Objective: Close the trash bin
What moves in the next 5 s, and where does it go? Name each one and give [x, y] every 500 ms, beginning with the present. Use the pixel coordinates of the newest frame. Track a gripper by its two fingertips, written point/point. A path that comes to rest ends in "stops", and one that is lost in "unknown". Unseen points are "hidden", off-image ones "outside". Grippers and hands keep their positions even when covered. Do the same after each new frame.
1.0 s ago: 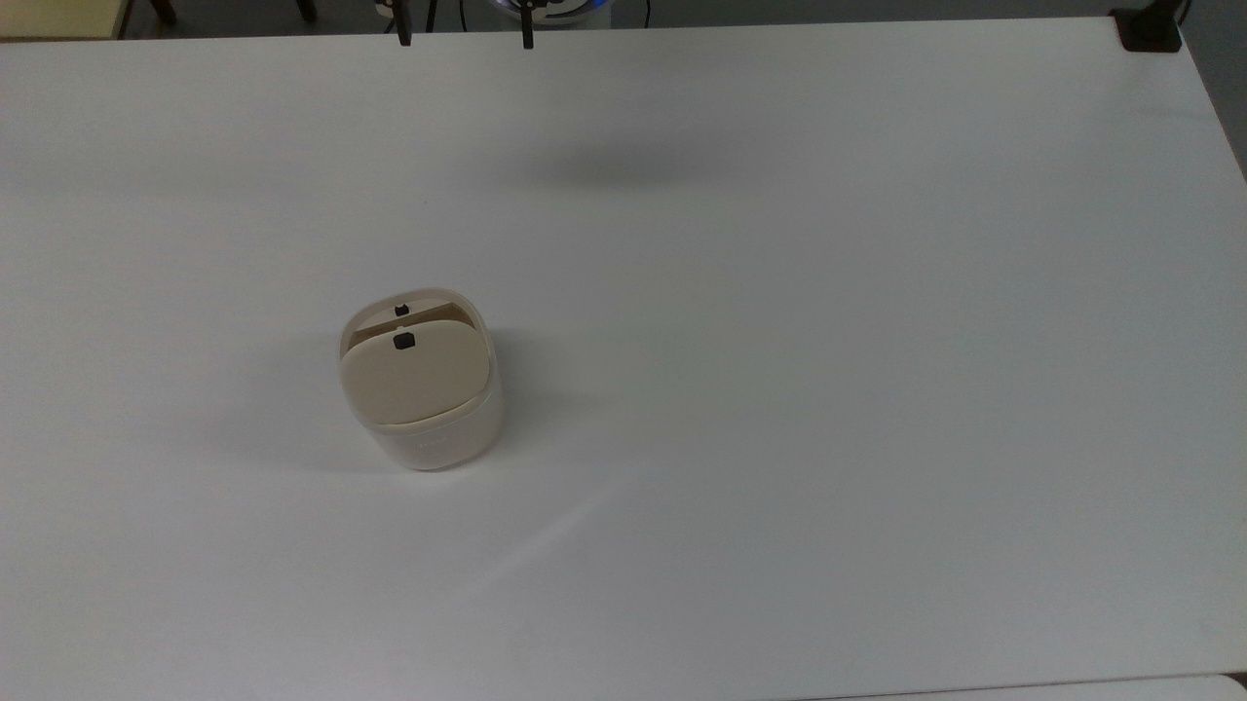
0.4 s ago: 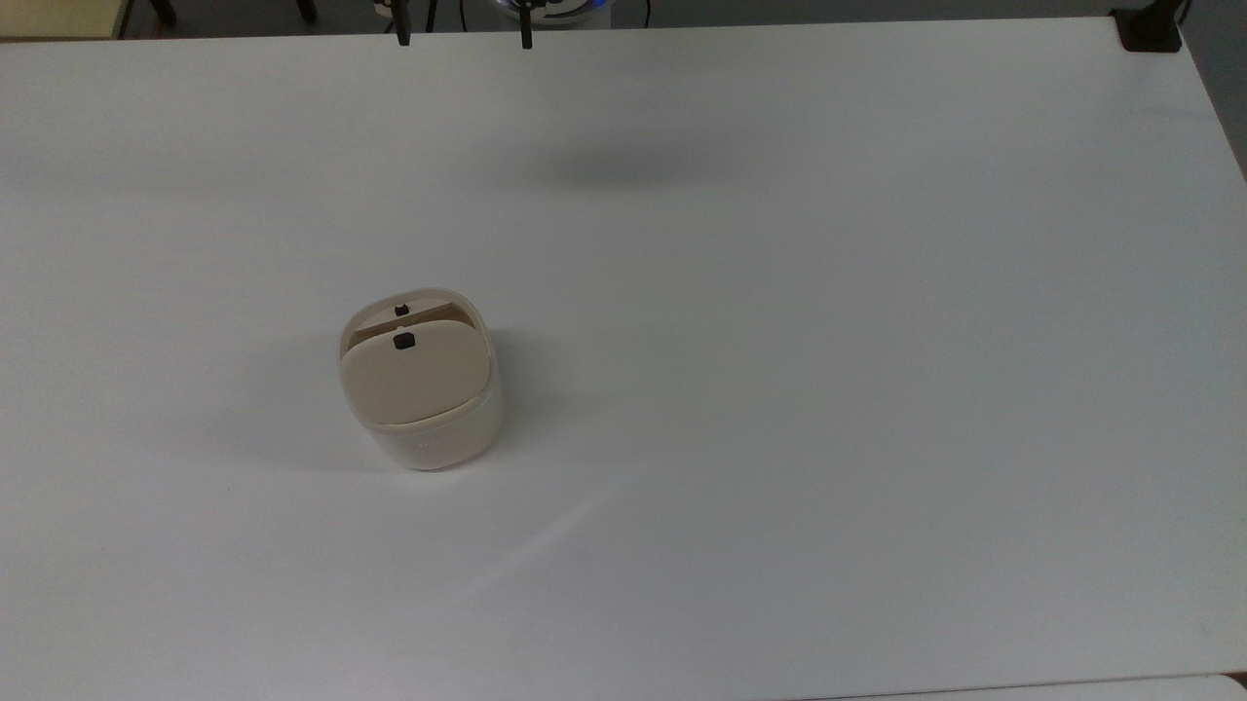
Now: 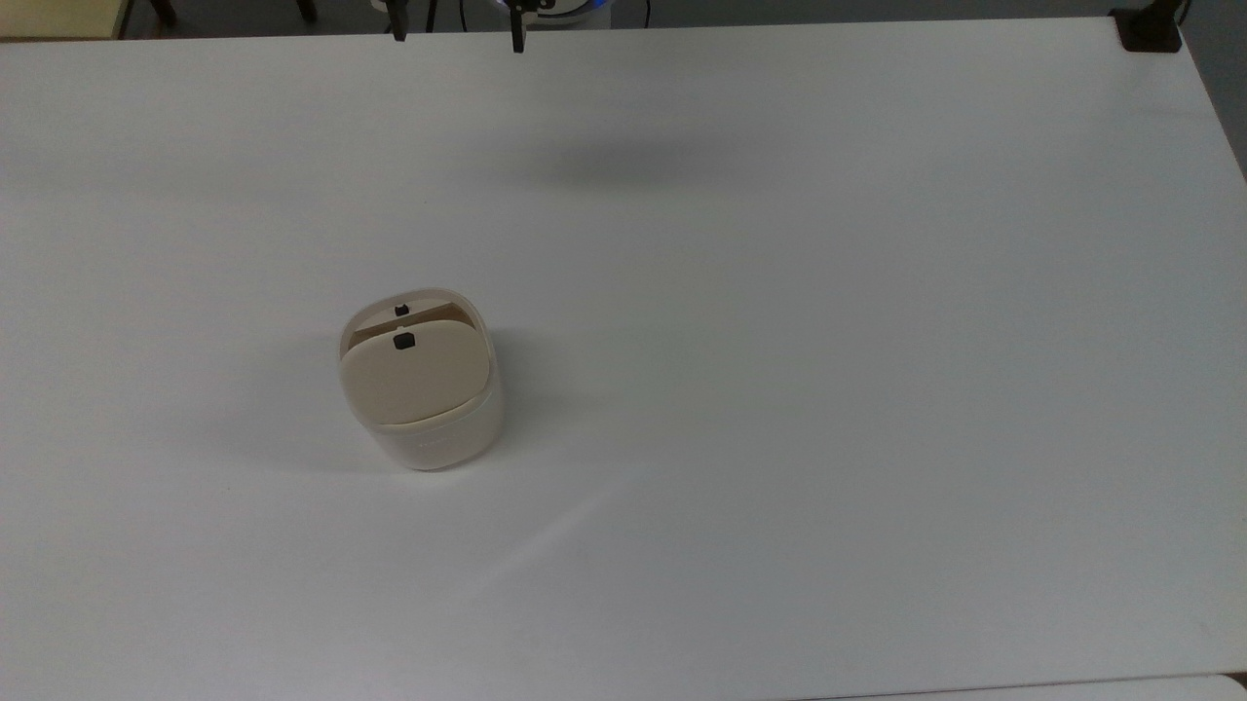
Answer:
gripper: [408, 38]/[514, 47] [418, 85]/[487, 107] [441, 209]/[442, 209] [416, 307]/[416, 307] [417, 345]/[417, 346] [402, 350]/[402, 351] [396, 350]/[396, 351] [389, 350]/[390, 350] [389, 316]/[389, 317] [398, 307]/[398, 308] [407, 311]/[407, 311]

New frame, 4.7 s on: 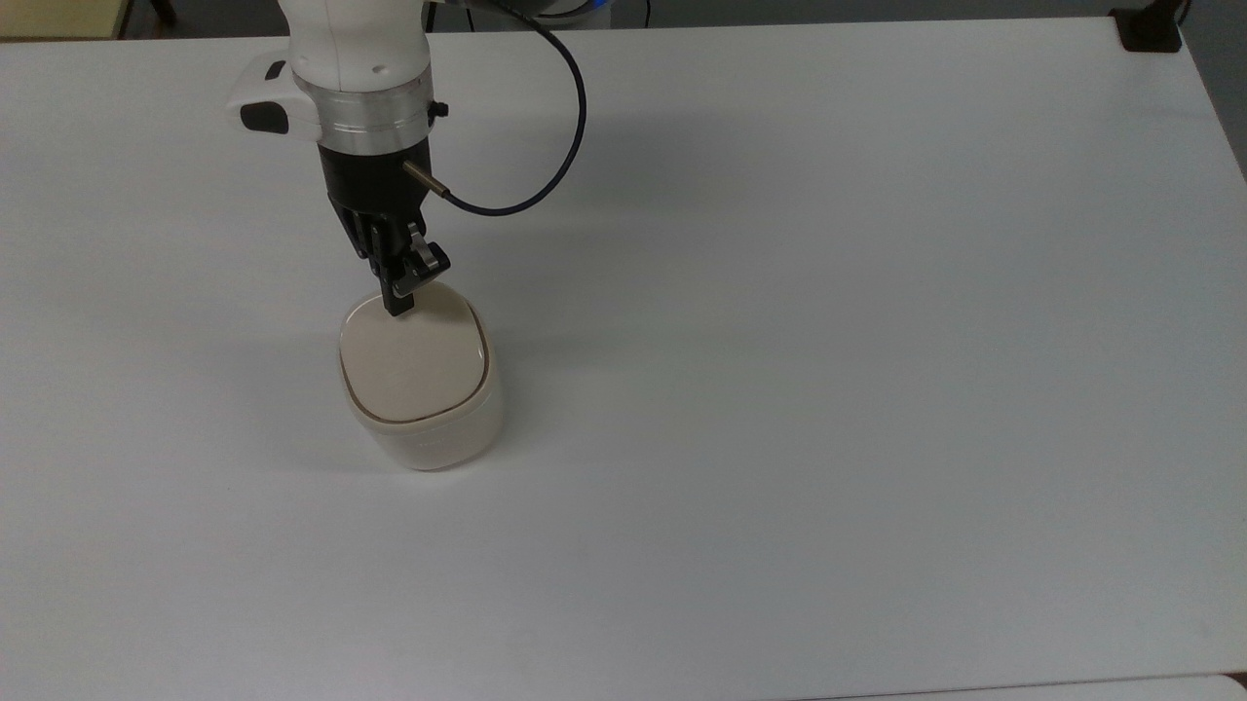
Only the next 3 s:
gripper: [403, 308]/[403, 309] [410, 316]/[411, 316] [413, 324]/[414, 325] [408, 324]/[409, 325] [397, 205]/[398, 206] [456, 14]/[495, 28] [406, 2]/[514, 15]

